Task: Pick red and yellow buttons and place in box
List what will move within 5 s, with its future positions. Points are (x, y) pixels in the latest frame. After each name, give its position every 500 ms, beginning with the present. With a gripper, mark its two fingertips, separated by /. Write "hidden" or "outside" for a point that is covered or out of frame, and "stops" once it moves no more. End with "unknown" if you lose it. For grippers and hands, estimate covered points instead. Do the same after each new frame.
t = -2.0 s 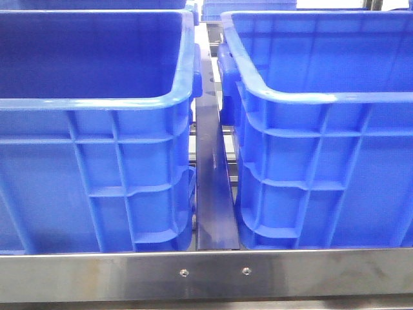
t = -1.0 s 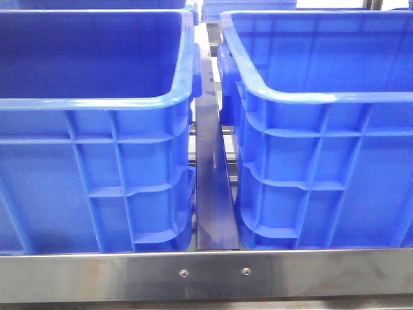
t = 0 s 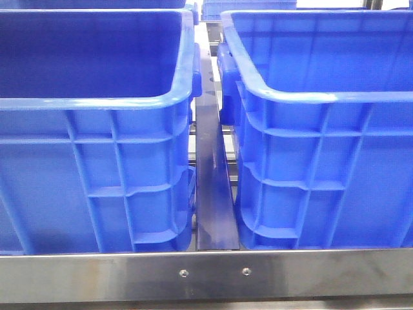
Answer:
yellow push button: hidden hidden hidden hidden (57, 27) (116, 20) (195, 11) (196, 9) stops
left gripper: outside (0, 110)/(5, 103) (0, 119)/(2, 114) (0, 121)/(0, 116) (39, 65)/(44, 54) outside outside outside outside outside outside

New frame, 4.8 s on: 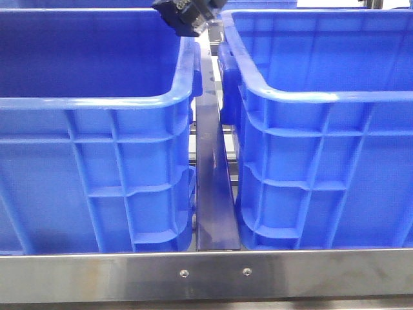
yellow push button: (196, 8) (196, 6) hidden (330, 15) (334, 63) (335, 86) (340, 89) stops
left gripper: outside outside (170, 14)/(188, 0) (170, 17)/(188, 0) (170, 17)/(188, 0) (170, 17)/(188, 0) (170, 17)/(188, 0) (170, 17)/(188, 0) (149, 8)/(173, 0) (31, 37)/(97, 32) (10, 93)/(86, 87)
right gripper: outside outside outside outside (323, 57)/(349, 57) (322, 73)/(349, 73) (320, 79)/(355, 77) (323, 58)/(359, 58) outside outside outside

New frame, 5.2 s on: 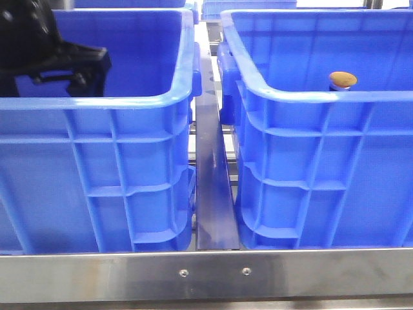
red push button: hidden hidden (80, 92) (117, 32) (171, 2) (203, 1) (203, 1) (204, 1) hidden (401, 27) (404, 60)
left gripper: (14, 116)/(89, 111) (44, 132)/(96, 129) (62, 105)/(88, 99) outside outside outside outside outside outside outside outside
right gripper: outside outside outside outside outside outside outside outside outside (404, 4)/(412, 5) (402, 39)/(412, 40)

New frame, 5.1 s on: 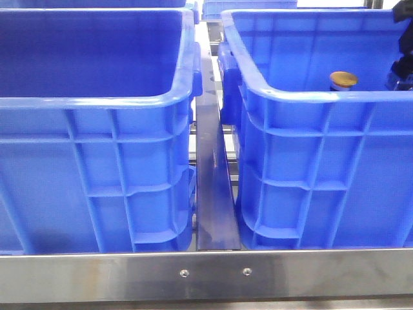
red push button: (405, 71) (397, 87) stops
right gripper: (401, 50)/(412, 52) (385, 80)/(410, 79) (378, 86)/(412, 83) (393, 58)/(412, 57) outside outside outside outside outside outside outside

